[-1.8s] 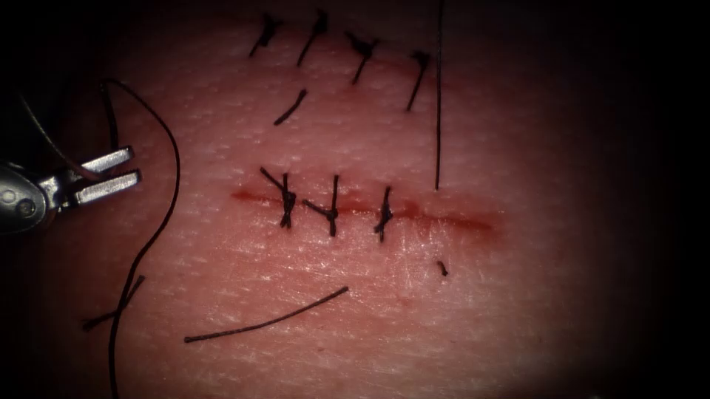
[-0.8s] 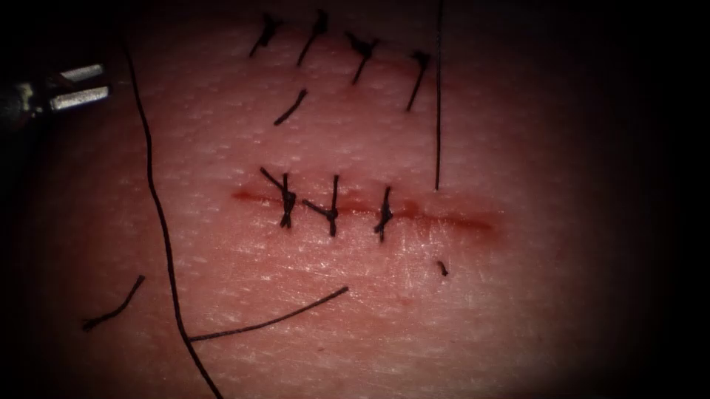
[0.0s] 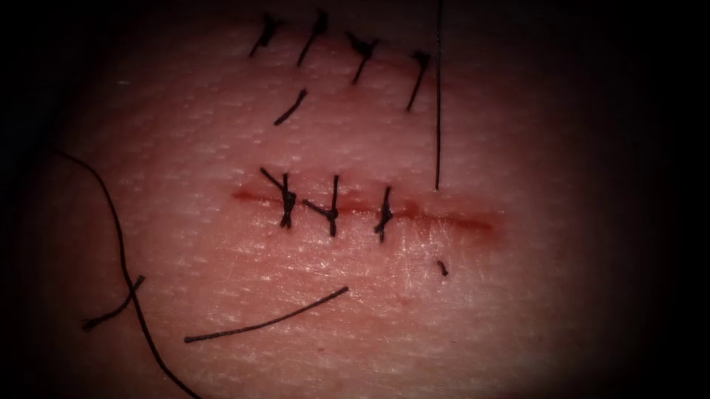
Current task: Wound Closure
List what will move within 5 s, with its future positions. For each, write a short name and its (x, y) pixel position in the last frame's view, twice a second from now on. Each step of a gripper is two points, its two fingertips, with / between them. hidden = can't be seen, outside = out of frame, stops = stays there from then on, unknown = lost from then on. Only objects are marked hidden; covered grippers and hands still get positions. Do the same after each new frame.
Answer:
black suture thread: (439, 127) (439, 127) (439, 127) (439, 127) (439, 127) (439, 127) (439, 127) (439, 127) (441, 130) (444, 155) (439, 189)
left gripper: outside outside outside outside outside (47, 126)/(54, 177) (120, 146)/(128, 191) (137, 218)/(145, 273) (161, 238)/(168, 296) (178, 233)/(183, 285) (197, 225)/(201, 275)
right gripper: outside outside outside (305, 317)/(301, 327) (403, 281)/(389, 334) (473, 249)/(452, 336) (442, 240)/(423, 318) (441, 249)/(425, 304) (438, 275)/(434, 290) (446, 286)/(442, 300) outside

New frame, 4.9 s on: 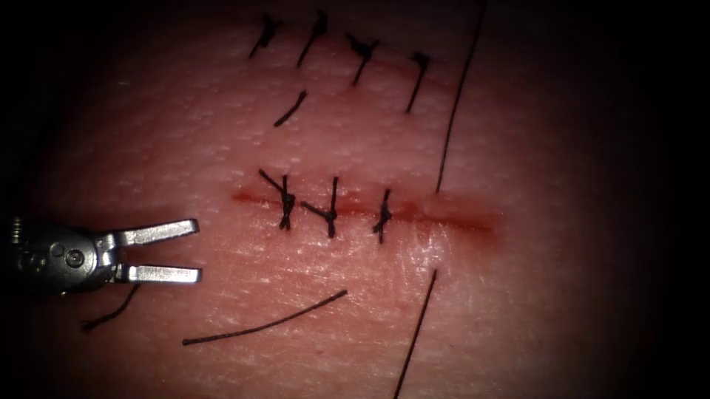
black suture thread: (439, 188) (437, 191) (435, 193) (457, 207) (463, 207) (456, 202) (455, 202) (455, 202) (454, 202) (454, 202) (444, 195)
left gripper: (196, 225)/(201, 275) (199, 226)/(203, 275) (201, 227)/(205, 275) (203, 230)/(207, 276) (210, 229)/(213, 275) (213, 231)/(216, 276) (209, 235)/(212, 281) (202, 242)/(205, 288) (199, 247)/(202, 293) stops
right gripper: outside outside outside outside outside outside outside (529, 254)/(495, 351) (467, 239)/(443, 307) (435, 246)/(428, 262) (371, 330)/(365, 343)

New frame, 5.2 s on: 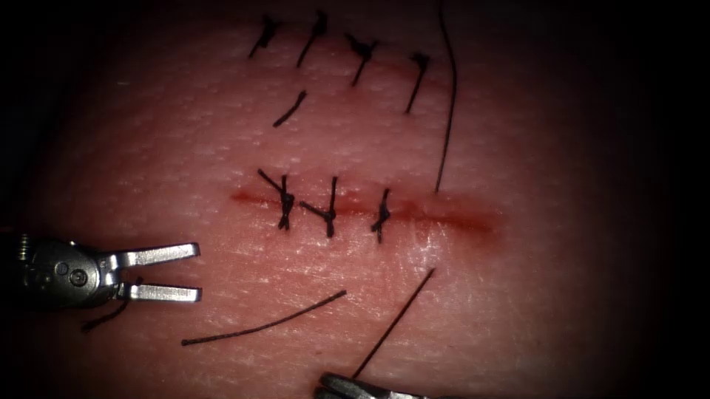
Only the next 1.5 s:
black suture thread: (436, 191) (430, 199) (432, 203) (433, 206)

